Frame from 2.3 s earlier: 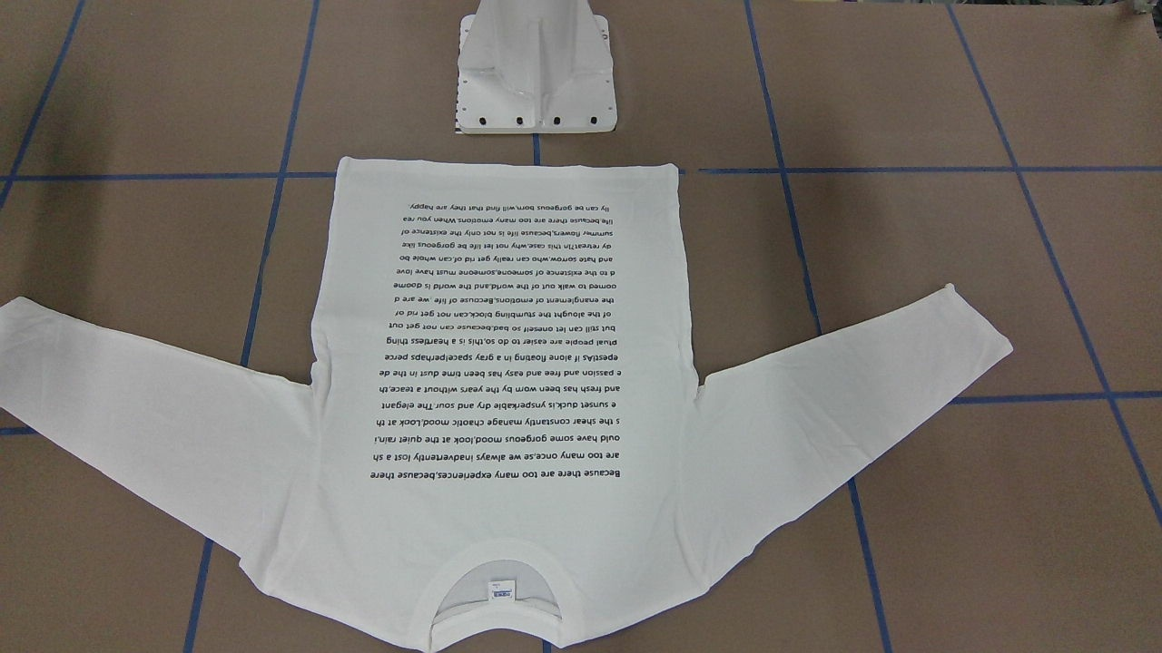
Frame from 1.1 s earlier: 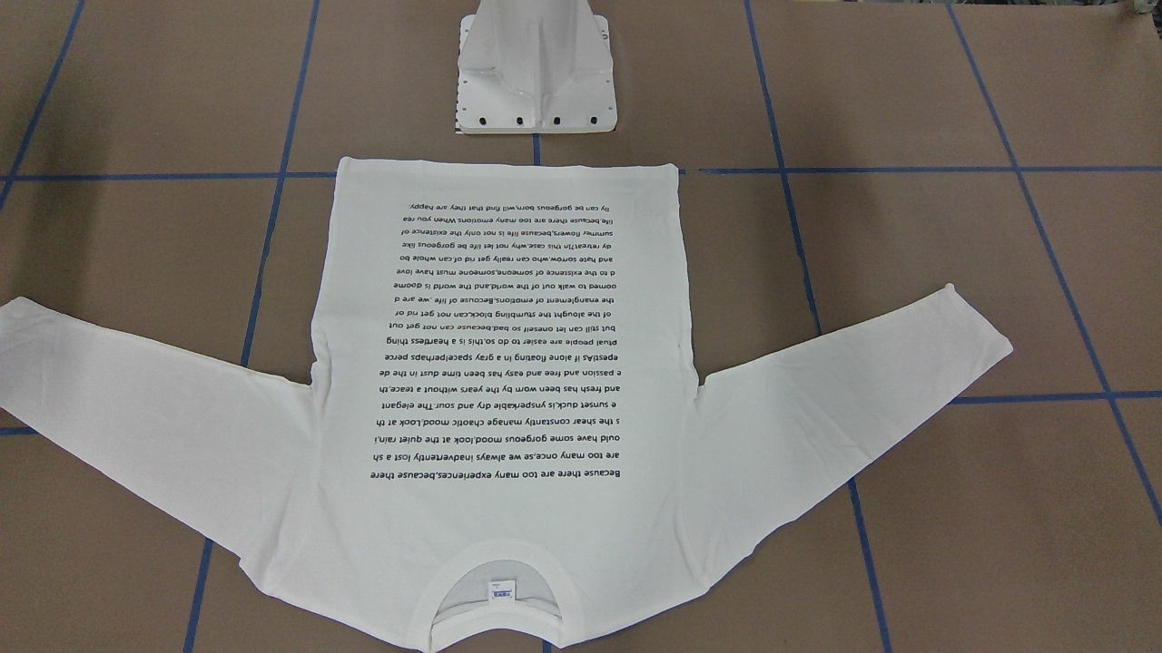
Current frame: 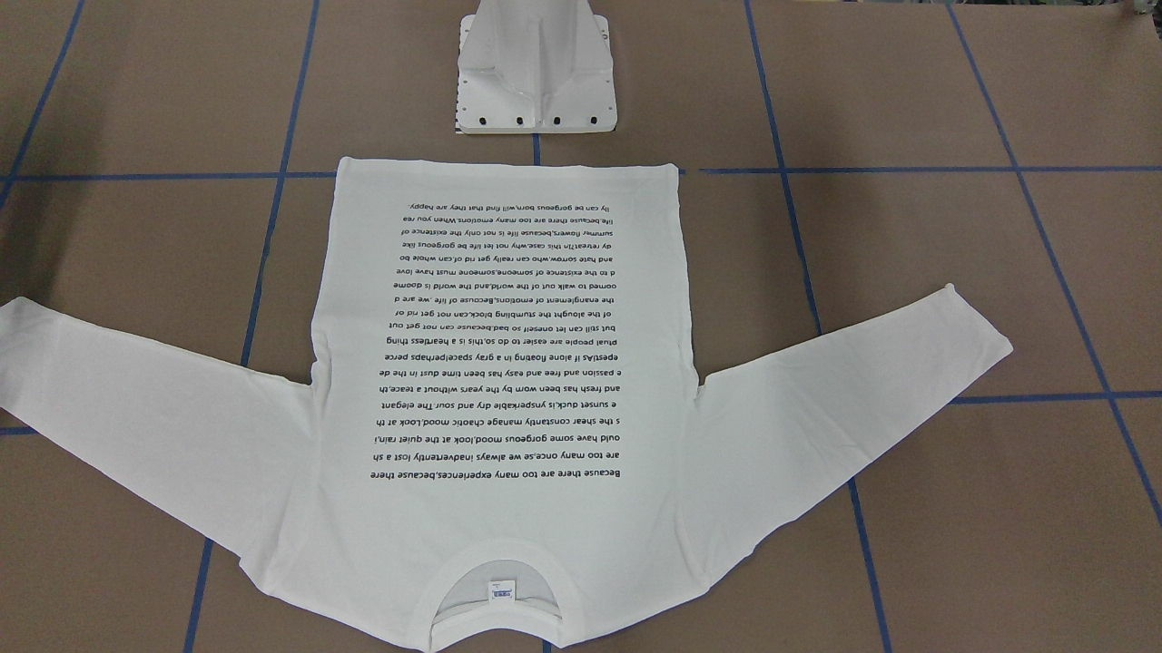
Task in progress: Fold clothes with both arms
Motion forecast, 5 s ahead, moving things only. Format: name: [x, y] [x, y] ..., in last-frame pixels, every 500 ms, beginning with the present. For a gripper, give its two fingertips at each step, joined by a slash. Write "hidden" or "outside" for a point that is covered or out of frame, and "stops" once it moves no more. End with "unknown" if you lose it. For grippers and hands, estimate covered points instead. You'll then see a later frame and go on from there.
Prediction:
white long-sleeve shirt with printed text: [496, 406] [496, 406] [496, 406] [496, 406] [496, 406] [496, 406] [496, 406] [496, 406] [496, 406] [503, 408] [522, 411]
robot's right gripper: outside outside outside outside outside outside outside outside outside [16, 360]/[16, 360] [217, 394]/[216, 393]

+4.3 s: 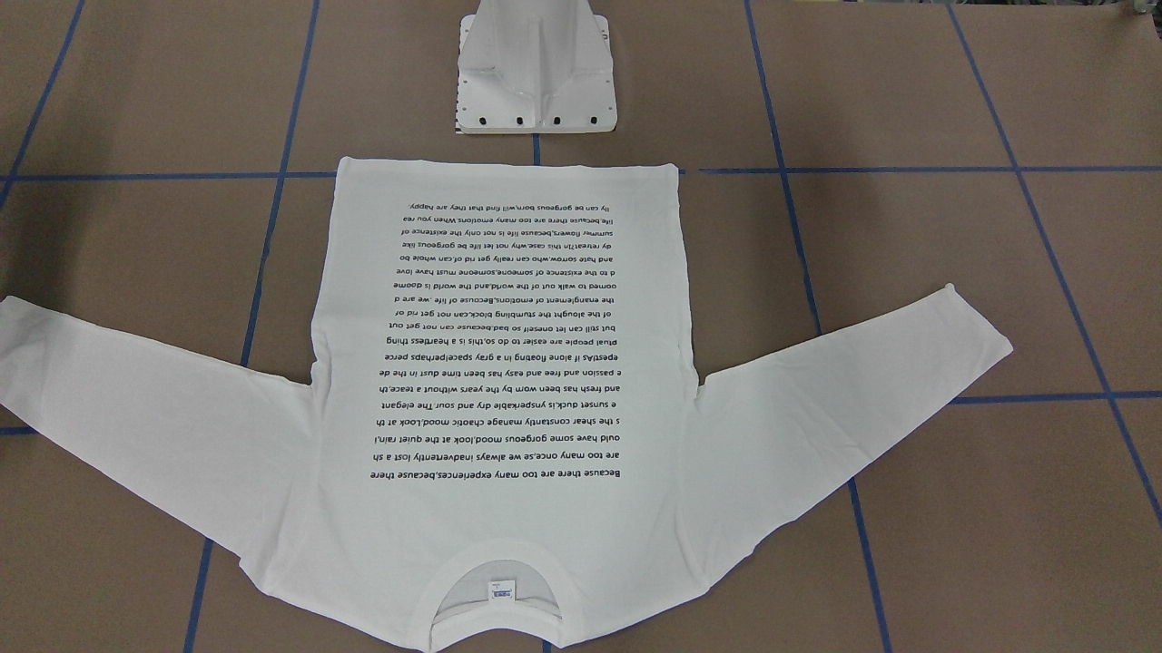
white long-sleeve shirt with printed text: [496, 406] [515, 409] [533, 412] [543, 413] [546, 413] stops
robot's left gripper: outside outside outside outside outside outside outside [1150, 258]/[1098, 248] [1046, 315]/[1005, 311] [1009, 343]/[969, 342] [1009, 349]/[970, 348]
robot's right gripper: outside [120, 377]/[119, 377] [380, 425]/[380, 424] [597, 393]/[596, 393] [687, 374]/[686, 374] [698, 377]/[696, 377] [727, 385]/[677, 379] [690, 379]/[623, 370] [589, 363]/[528, 352] [559, 355]/[499, 343] [558, 354]/[499, 343]

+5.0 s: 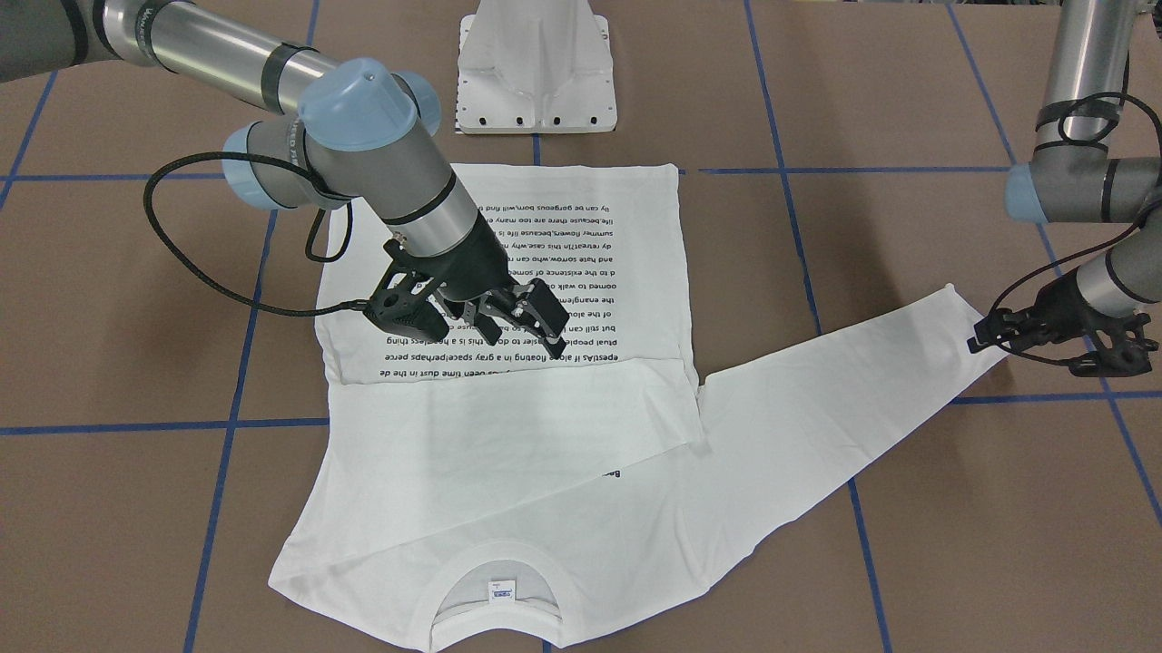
white long-sleeve shirt with printed text: [552, 412] [552, 412] [552, 412] [552, 412] [552, 412] [552, 412] [544, 411] [534, 411] [525, 410] [515, 409] [507, 408]
robot's left gripper: [1009, 349]/[970, 348] [1019, 352]/[982, 352] [1017, 352]/[984, 353] [1016, 352]/[984, 353] [1015, 352]/[984, 352] [1005, 352]/[991, 352] [986, 348]/[985, 348] [877, 338]/[876, 338] [639, 324]/[638, 324] [472, 369]/[471, 369] [392, 360]/[391, 360]
robot's right gripper: [558, 354]/[499, 342] [561, 352]/[502, 340] [562, 351]/[502, 340] [561, 351]/[502, 339] [561, 351]/[502, 339] [561, 351]/[502, 339] [555, 346]/[496, 335] [429, 343]/[374, 333] [319, 349]/[265, 341] [254, 346]/[200, 340] [196, 343]/[140, 339]

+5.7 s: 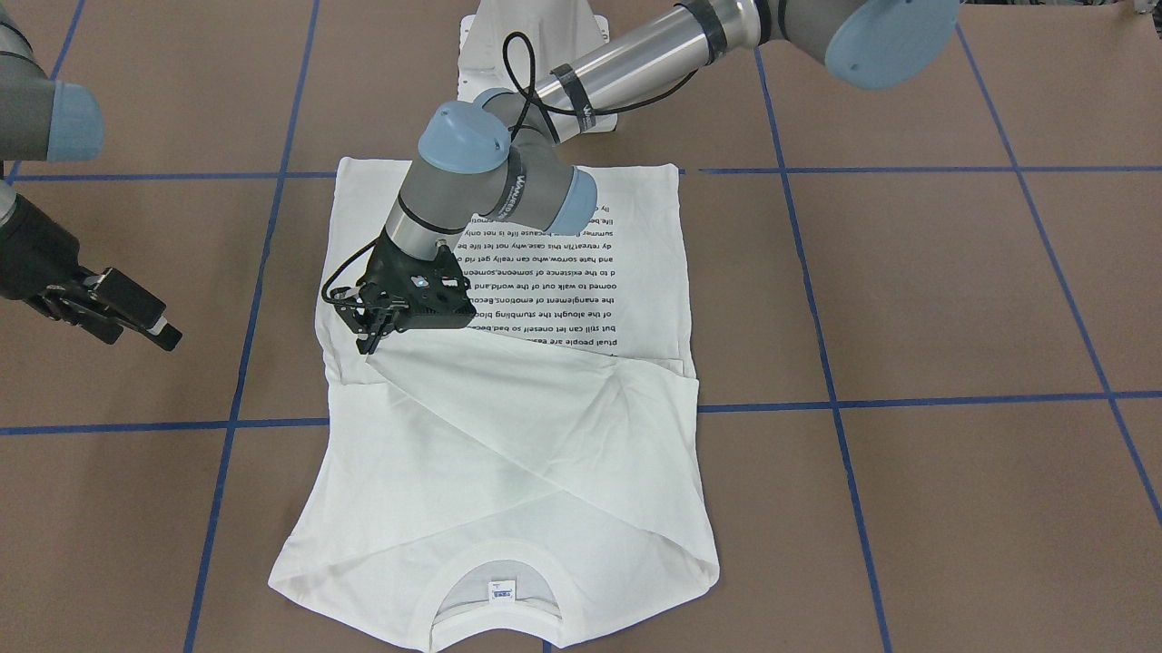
robot's left gripper: [364, 350]/[363, 350] [348, 351]/[347, 351] [333, 345]/[331, 345] [342, 339]/[310, 338] [471, 319]/[420, 317] [615, 277]/[568, 269] [661, 262]/[614, 255] stops
robot's right gripper: [174, 344]/[119, 339] [173, 345]/[118, 339] [173, 345]/[117, 339] [172, 340]/[117, 334] [224, 270]/[179, 258] [334, 194]/[292, 179] [365, 165]/[327, 147] [375, 169]/[342, 151] [364, 173]/[335, 157] stops

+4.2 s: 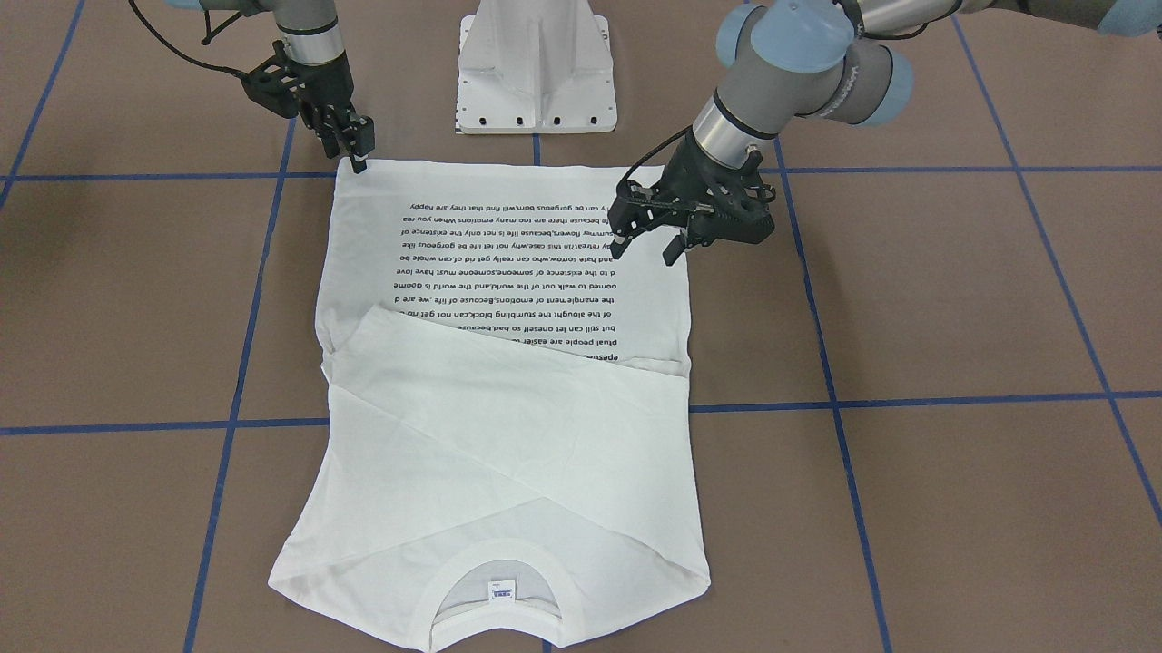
white long-sleeve shirt with printed text: [499, 406] [499, 406] [499, 406] [499, 406] [499, 406] [499, 406] [499, 406] [499, 406] [499, 406] [504, 392] [510, 370]
robot's left gripper: [663, 263]/[614, 256] [664, 263]/[615, 256] [665, 264]/[615, 257] [666, 264]/[616, 257] [679, 243]/[633, 242] [692, 182]/[650, 190] [687, 161]/[650, 174] [684, 165]/[655, 176] [671, 172]/[670, 172] [670, 155]/[670, 155] [663, 95]/[663, 95]
robot's right gripper: [360, 173]/[335, 159] [361, 172]/[337, 159] [359, 172]/[340, 161] [351, 168]/[349, 166] [353, 161]/[352, 161] [353, 159]/[352, 158] [354, 158]/[354, 158] [354, 160]/[353, 159] [353, 160]/[352, 160] [357, 153]/[357, 153] [357, 111]/[356, 110]

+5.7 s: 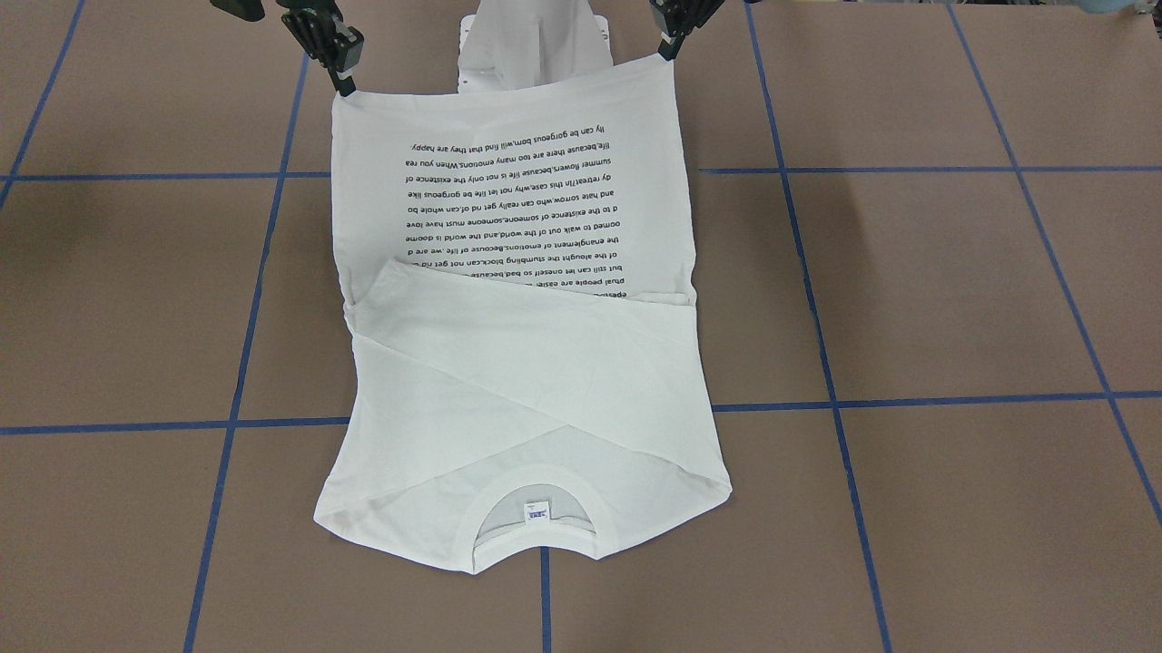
white long-sleeve shirt with printed text: [521, 326] [522, 368] [522, 398] [521, 413] [521, 421] stops
robot's left gripper: [665, 62]/[665, 62] [691, 156]/[690, 156] [699, 301]/[699, 301] [744, 400]/[743, 400] [743, 452]/[743, 452] [739, 475]/[739, 475] [741, 477]/[737, 478] [745, 476]/[733, 479] [751, 477]/[738, 480] stops
robot's right gripper: [349, 99]/[348, 99] [343, 198]/[342, 197] [315, 308]/[314, 308] [299, 396]/[298, 396] [315, 468]/[314, 467] [322, 483]/[321, 482] [333, 490]/[315, 478] [338, 447]/[310, 430] [355, 354]/[326, 333] [356, 334]/[328, 311] [353, 332]/[325, 309]

